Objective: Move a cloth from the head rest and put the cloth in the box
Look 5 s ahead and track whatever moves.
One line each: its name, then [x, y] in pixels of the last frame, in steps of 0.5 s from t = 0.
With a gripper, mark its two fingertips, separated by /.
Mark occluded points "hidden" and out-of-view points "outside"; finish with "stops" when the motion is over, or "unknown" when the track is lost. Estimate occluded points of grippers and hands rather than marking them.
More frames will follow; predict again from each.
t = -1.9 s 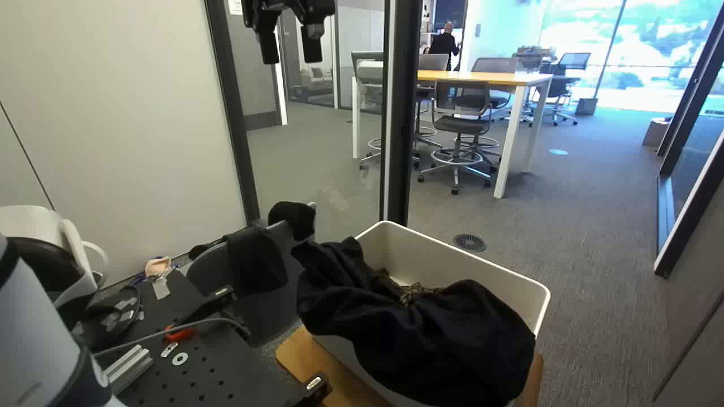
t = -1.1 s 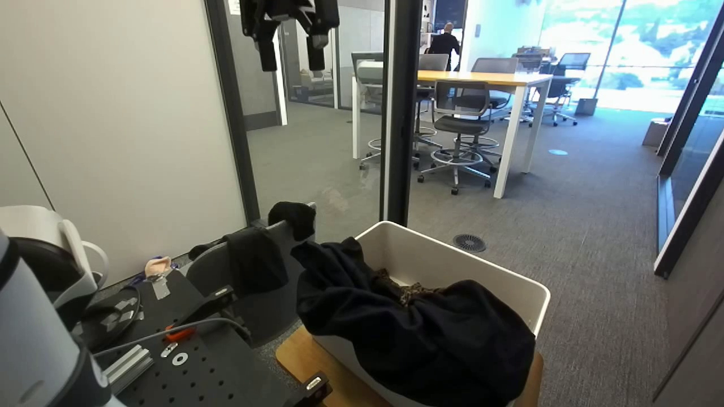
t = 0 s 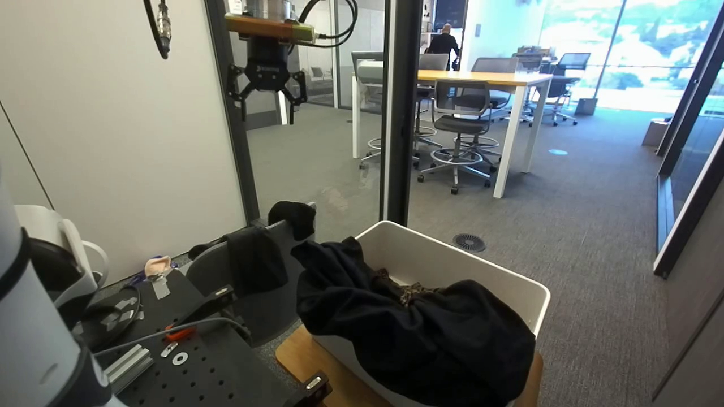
gripper: [290, 124]/[247, 122] [251, 150]/[210, 148] [228, 171]/[190, 168] [219, 192]/[181, 190] [230, 207]/[194, 207] [246, 224]/[211, 226] [252, 236]/[218, 241] [260, 237]/[227, 244] [263, 237]/[231, 246] [261, 240]/[242, 247] [257, 245]/[252, 246]

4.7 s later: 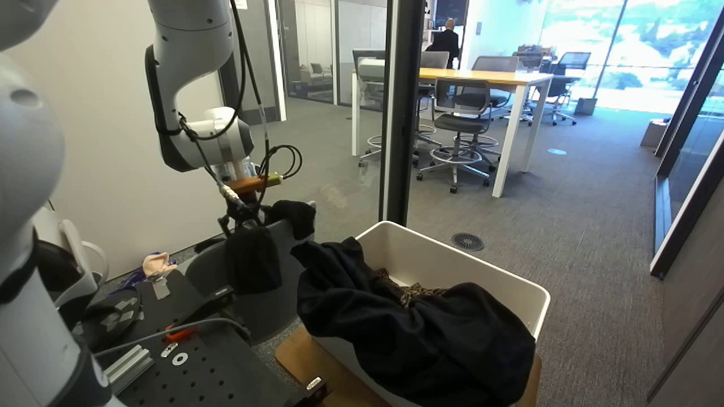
black cloth: [258, 246] [259, 245] [260, 244] [275, 233] [313, 202] [373, 155] [421, 174] [403, 231] [398, 251] [397, 266] [396, 283]
gripper: [259, 243]/[248, 247] [257, 245]/[252, 247] [259, 244]/[254, 245] [277, 221]/[272, 222] [326, 180]/[320, 180] [381, 130]/[375, 130] [431, 145]/[423, 143] [414, 206]/[408, 203] [409, 232]/[403, 228] [416, 241]/[397, 228] [427, 241]/[391, 217]

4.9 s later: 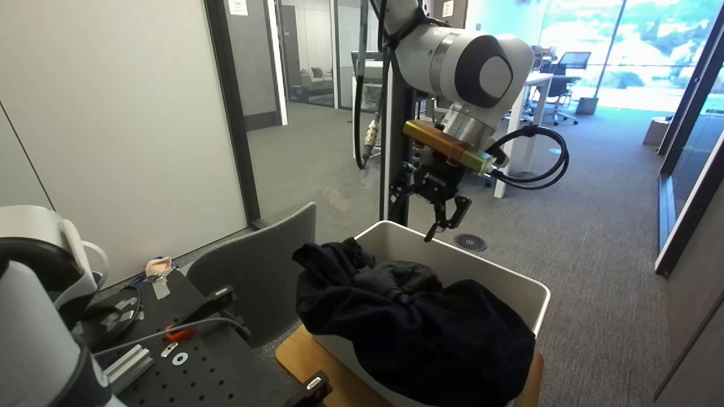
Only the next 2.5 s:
gripper: [425, 242]/[392, 220] [419, 225]/[382, 201] [385, 172]/[345, 154] [344, 138]/[303, 133] [331, 137]/[292, 134] [328, 139]/[289, 135]

